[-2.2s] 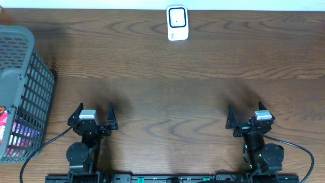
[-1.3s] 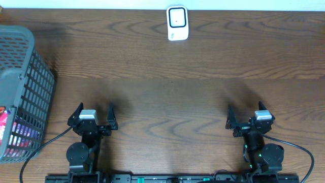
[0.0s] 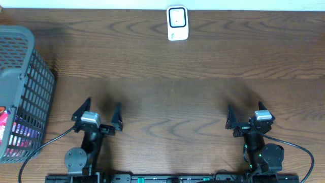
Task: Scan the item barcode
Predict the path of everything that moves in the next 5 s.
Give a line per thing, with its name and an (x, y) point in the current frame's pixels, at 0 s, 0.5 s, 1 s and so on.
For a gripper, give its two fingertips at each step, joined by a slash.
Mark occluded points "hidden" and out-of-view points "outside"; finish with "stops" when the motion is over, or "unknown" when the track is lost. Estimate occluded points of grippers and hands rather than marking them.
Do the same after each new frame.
red and purple packet: (14, 133) (14, 133) (14, 133) hidden hidden (14, 133) hidden (14, 133) (15, 129) (17, 106) (17, 107)
left gripper: (90, 97)/(119, 103) (81, 89)/(118, 101) (63, 38)/(100, 46) (20, 3)/(53, 2) outside outside (0, 80)/(9, 91) (0, 71)/(9, 99) (0, 76)/(10, 96) outside outside

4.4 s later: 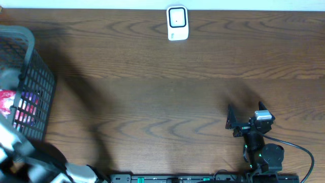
red and purple packet: (17, 106) (17, 107) (17, 107) (18, 97) (20, 70) (23, 44) (50, 35) (115, 51) (180, 67) stops
left gripper: outside outside outside (2, 74)/(13, 84) (4, 54)/(13, 66) (6, 35)/(14, 48) (35, 25)/(40, 40) (102, 30)/(106, 47) (170, 35)/(171, 55) (71, 3)/(83, 21) outside

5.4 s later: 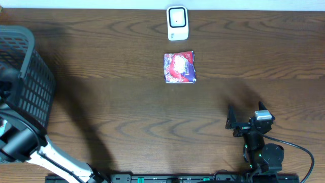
teal wipes packet: (9, 127) (9, 127) (9, 127) hidden (58, 18) (135, 45) (149, 65) (147, 71) stops
left gripper: (0, 89)/(6, 99) (0, 101)/(7, 118) (1, 107)/(7, 119) outside (54, 11)/(60, 25) (139, 32)/(141, 47) (157, 42)/(157, 59) (104, 22)/(109, 41) (26, 3)/(39, 19) outside outside

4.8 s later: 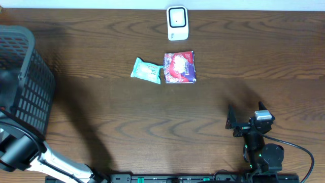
small orange and white packet: hidden hidden hidden hidden hidden (94, 16) (151, 47) (161, 56) (159, 58) (158, 61) (157, 61)
left gripper: outside outside outside outside outside (91, 13)/(96, 28) (151, 40)/(150, 54) (129, 35)/(132, 51) (88, 22)/(96, 41) (47, 9)/(60, 31) outside

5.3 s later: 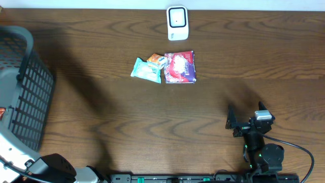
long red-orange snack bar: (1, 114) (1, 114) (1, 114) (1, 114) hidden hidden (4, 119) (5, 112) (23, 68) (57, 7) (137, 55)
left gripper: outside outside outside outside (0, 115)/(5, 125) (0, 115)/(5, 125) (1, 117)/(6, 124) (1, 102)/(3, 106) (17, 57)/(19, 59) (45, 0)/(48, 1) (132, 41)/(133, 47)

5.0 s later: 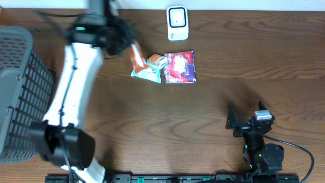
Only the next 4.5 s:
small orange and white packet: (157, 61) hidden hidden hidden hidden (153, 56) stops
long red-orange snack bar: (137, 55) (165, 73) (159, 65) (160, 67) (161, 71) stops
left gripper: (132, 41)/(133, 47) (165, 58)/(167, 63) (159, 54)/(163, 58) (159, 55)/(163, 59) (159, 56)/(165, 60) (120, 30)/(129, 44) (103, 20)/(113, 38) (100, 21)/(111, 39) (97, 22)/(108, 40) (97, 22)/(108, 40)
right gripper: (230, 104)/(260, 101) (230, 104)/(260, 101) (230, 104)/(260, 101) (230, 104)/(260, 101) (230, 104)/(260, 101) (230, 104)/(260, 101) (228, 105)/(258, 100) (225, 107)/(256, 97) (222, 108)/(253, 94) (215, 91)/(245, 75)

